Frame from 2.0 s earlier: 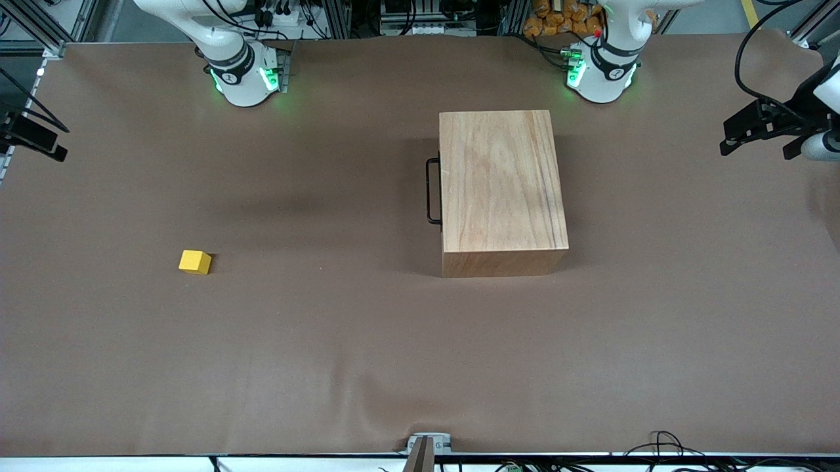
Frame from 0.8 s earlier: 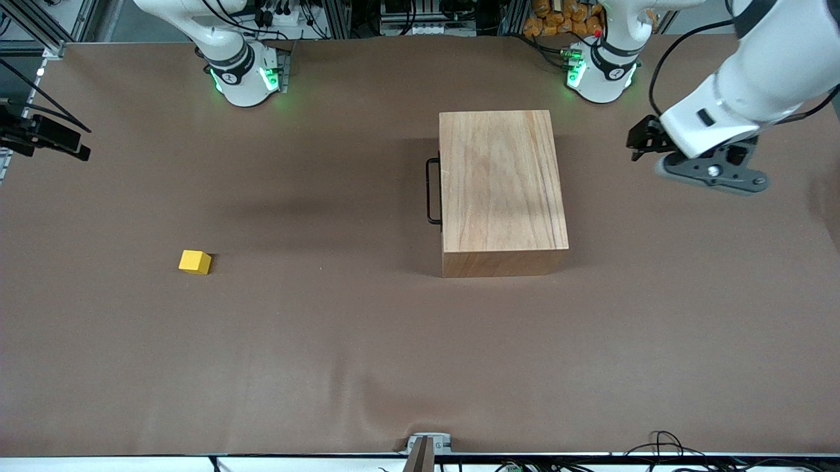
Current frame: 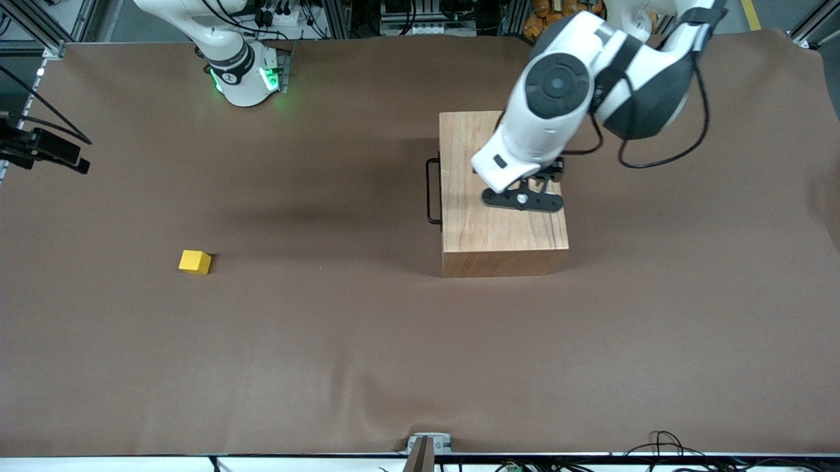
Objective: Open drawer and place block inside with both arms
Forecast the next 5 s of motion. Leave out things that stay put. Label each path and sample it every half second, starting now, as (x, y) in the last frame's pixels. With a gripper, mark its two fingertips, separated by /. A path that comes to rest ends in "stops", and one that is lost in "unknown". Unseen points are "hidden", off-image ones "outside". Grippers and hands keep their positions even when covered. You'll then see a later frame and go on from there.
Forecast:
wooden drawer with black handle: (493, 191) (493, 191) (493, 191) (493, 191) (493, 191) (493, 191) (492, 191) (483, 191) (472, 191) (458, 191) (445, 191)
robot's left gripper: (490, 176)/(536, 181) (419, 168)/(461, 162) (386, 177)/(425, 168) (387, 186)/(424, 179) (392, 190)/(428, 186) (395, 194)/(430, 190) (391, 200)/(426, 197) (380, 200)/(416, 199) (368, 197)/(404, 196) (355, 195)/(391, 195) (341, 192)/(378, 194)
robot's right gripper: (34, 163)/(86, 167) (29, 176)/(80, 181) (32, 175)/(83, 180) (33, 175)/(83, 180) (37, 173)/(88, 176) (39, 171)/(90, 171) (37, 176)/(88, 176) (47, 188)/(97, 189) (57, 195)/(105, 195) (60, 196)/(108, 196) (69, 209)/(116, 208)

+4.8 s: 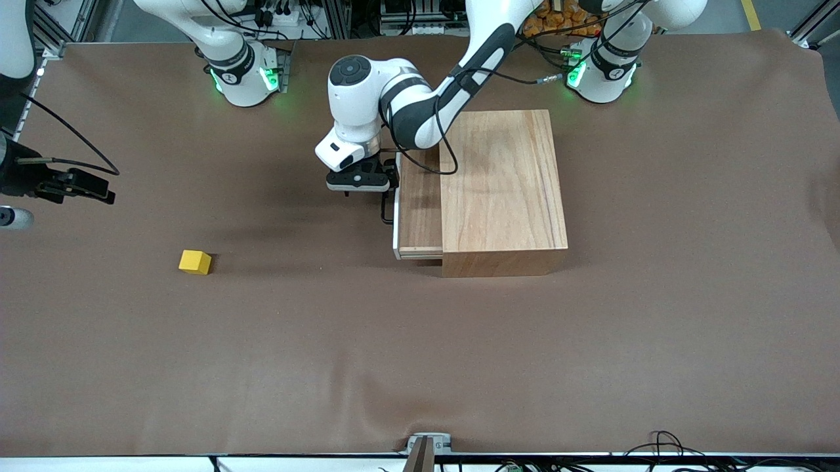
yellow block: (196, 262) (196, 262) (196, 262) (196, 262) (196, 262) (196, 262) (197, 261) (185, 256) (197, 244) (239, 228) (317, 205)
wooden drawer with black handle: (450, 191) (437, 191) (428, 191) stops
robot's left gripper: (347, 192)/(383, 193) (333, 187)/(370, 190) (321, 179)/(358, 184) (324, 169)/(363, 171) (369, 177)/(413, 178) (440, 207)/(490, 203) (542, 212)/(596, 212) (641, 193)/(700, 199) (685, 159)/(741, 163) (695, 146)/(749, 148) (698, 146)/(753, 147)
robot's right gripper: (64, 198)/(111, 199) (79, 229)/(125, 226) (116, 259)/(157, 256) (146, 271)/(181, 270) (163, 270)/(197, 268) (174, 266)/(207, 265) (188, 265)/(207, 264) (182, 263)/(201, 260) (164, 252)/(186, 245) (233, 232)/(255, 224) (306, 209)/(330, 203)

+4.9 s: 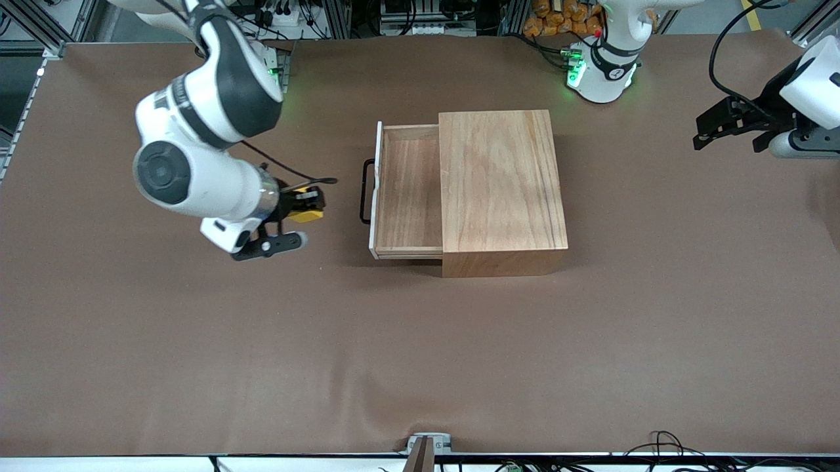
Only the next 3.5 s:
yellow block: (306, 207) (390, 189) (404, 193) (410, 197) stops
robot's left gripper: (697, 145)/(752, 147) (701, 147)/(756, 147) (709, 149)/(764, 149) (711, 150)/(766, 150) (712, 150)/(767, 150) (713, 150)/(768, 149) (713, 150)/(768, 150) (720, 151)/(778, 150)
robot's right gripper: (295, 212)/(319, 206) (376, 188)/(400, 186) (398, 194)/(420, 193) (396, 191)/(426, 192) (386, 192)/(423, 193) (342, 197)/(382, 202) (277, 206)/(319, 211) (148, 189)/(194, 190)

